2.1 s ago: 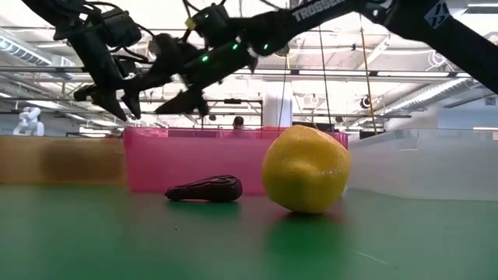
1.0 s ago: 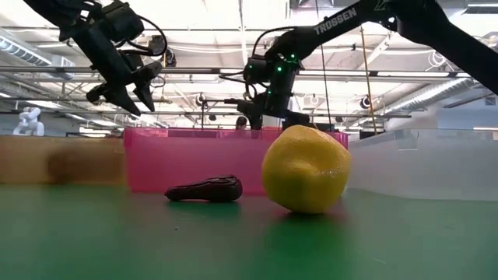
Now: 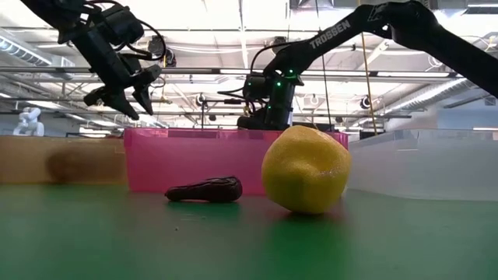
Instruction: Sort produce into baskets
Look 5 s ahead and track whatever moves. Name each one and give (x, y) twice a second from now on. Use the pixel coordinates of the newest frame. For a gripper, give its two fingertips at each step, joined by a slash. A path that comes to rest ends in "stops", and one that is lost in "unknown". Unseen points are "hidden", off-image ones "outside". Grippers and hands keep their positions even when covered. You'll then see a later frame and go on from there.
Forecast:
red apple: hidden hidden hidden hidden hidden hidden hidden (185, 114) (122, 100) (104, 120) (105, 150)
robot's left gripper: (139, 118)/(153, 114) (139, 119)/(152, 114) (138, 118)/(151, 114) (138, 118)/(151, 114) (137, 120)/(150, 116) (136, 121)/(150, 117) (123, 126)/(137, 124) (110, 127)/(121, 127) (108, 128)/(118, 128) stops
robot's right gripper: (257, 165)/(279, 168) (244, 140)/(263, 145) (222, 120)/(239, 124) (233, 128)/(252, 132) (236, 158)/(254, 157) (235, 181)/(251, 179) (228, 166)/(242, 164) (164, 122)/(181, 130) (99, 87)/(116, 102) (80, 99)/(101, 114) (83, 92)/(107, 111)

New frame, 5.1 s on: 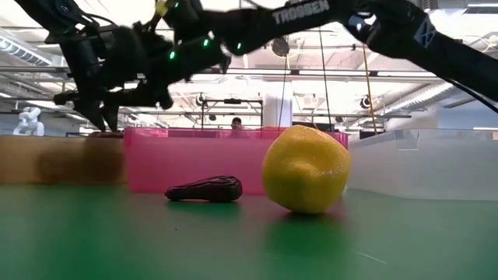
robot's left gripper: (105, 131)/(115, 131) (113, 131)/(123, 130) (167, 101)/(174, 96) (198, 96)/(204, 89) (232, 80)/(238, 68) (252, 65)/(259, 52) (263, 68)/(271, 55) (264, 68)/(271, 55) (265, 67)/(273, 54) (258, 70)/(265, 58) (199, 50)/(206, 42)
robot's right gripper: (90, 82)/(114, 103) (188, 70)/(205, 94) (277, 0)/(290, 41) outside/(410, 14) outside outside outside outside outside outside (306, 20)/(318, 59)

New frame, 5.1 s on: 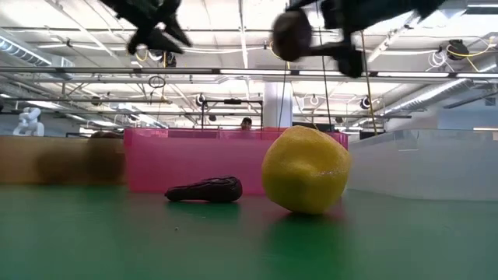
dark round fruit: (291, 36) (209, 74) (152, 102) (139, 118) hidden hidden hidden hidden hidden hidden hidden
robot's left gripper: (185, 52)/(192, 45) (150, 82)/(157, 78) (129, 93)/(137, 92) (129, 93)/(137, 92) (129, 93)/(137, 92) (127, 94)/(135, 93) (133, 101)/(140, 99) (176, 81)/(180, 73) (213, 85)/(218, 77) (218, 109)/(222, 108) (212, 150)/(213, 152)
robot's right gripper: (284, 17)/(293, 54) (194, 57)/(203, 84) (140, 86)/(151, 108) (135, 101)/(148, 121) (138, 99)/(151, 124) (150, 83)/(153, 120) (217, 82)/(234, 105) (287, 56)/(304, 64) (336, 29)/(341, 42) (367, 66)/(376, 85) (365, 79)/(379, 101)

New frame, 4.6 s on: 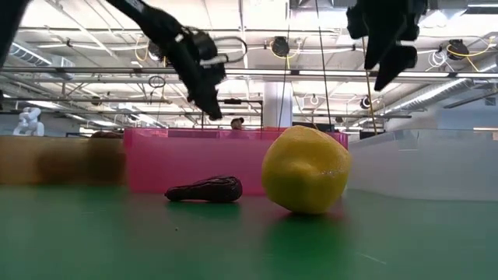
large dark vegetable: hidden hidden hidden hidden (238, 131) (235, 140) (230, 156) (225, 173) stops
robot's left gripper: (218, 119)/(221, 118) (213, 151)/(213, 154) (203, 172)/(203, 176) (200, 171)/(201, 174) (215, 150)/(218, 151) (238, 116)/(242, 111) (220, 124)/(220, 117) (212, 129)/(206, 125) (217, 119)/(200, 108) (234, 82)/(210, 58) (254, 60)/(246, 15)
robot's right gripper: (367, 72)/(377, 92) (364, 78)/(378, 101) (361, 76)/(375, 100) (359, 76)/(370, 98) (365, 76)/(367, 96) (384, 78)/(374, 94) (365, 67)/(356, 85) (356, 64)/(364, 88) (366, 35)/(387, 74) (371, 29)/(384, 67) (424, 16)/(408, 61)

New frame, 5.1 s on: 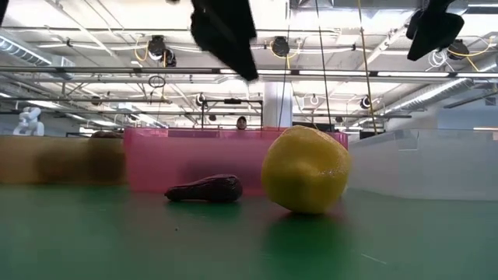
small purple eggplant: (206, 190) (206, 191) (206, 192) (211, 147) (242, 63) (243, 78) hidden hidden hidden hidden hidden
robot's left gripper: (251, 79)/(246, 39) (232, 164)/(225, 170) (222, 199)/(210, 219) (214, 204)/(208, 211) (266, 50)/(268, 47) (251, 85)/(254, 84) (235, 85)/(238, 76) (134, 60)/(124, 45) outside outside outside
robot's right gripper: (432, 14)/(413, 60) (423, 12)/(412, 59) (417, 17)/(409, 64) (418, 25)/(409, 69) (420, 26)/(408, 69) (425, 23)/(412, 68) (425, 22)/(411, 66) (405, 29)/(396, 66) (396, 27)/(386, 62) (385, 20)/(376, 58) (391, 54)/(380, 84)

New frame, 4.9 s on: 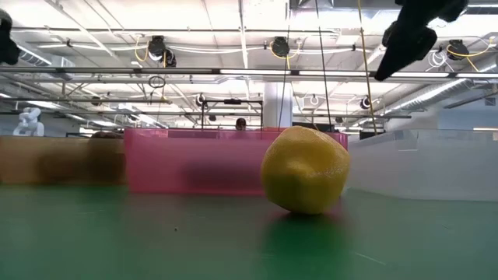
small dark vegetable: hidden hidden (8, 82) (99, 80) hidden hidden hidden hidden hidden hidden hidden
robot's left gripper: outside outside outside (35, 118)/(30, 118) (248, 65)/(253, 62) (249, 92)/(256, 88) (249, 103)/(260, 97) (259, 91)/(270, 85) (271, 82)/(280, 76) stops
robot's right gripper: (391, 49)/(379, 80) (390, 56)/(380, 86) (390, 57)/(381, 87) (390, 56)/(380, 86) (396, 55)/(388, 88) (400, 48)/(398, 87) (488, 62)/outside outside outside outside outside

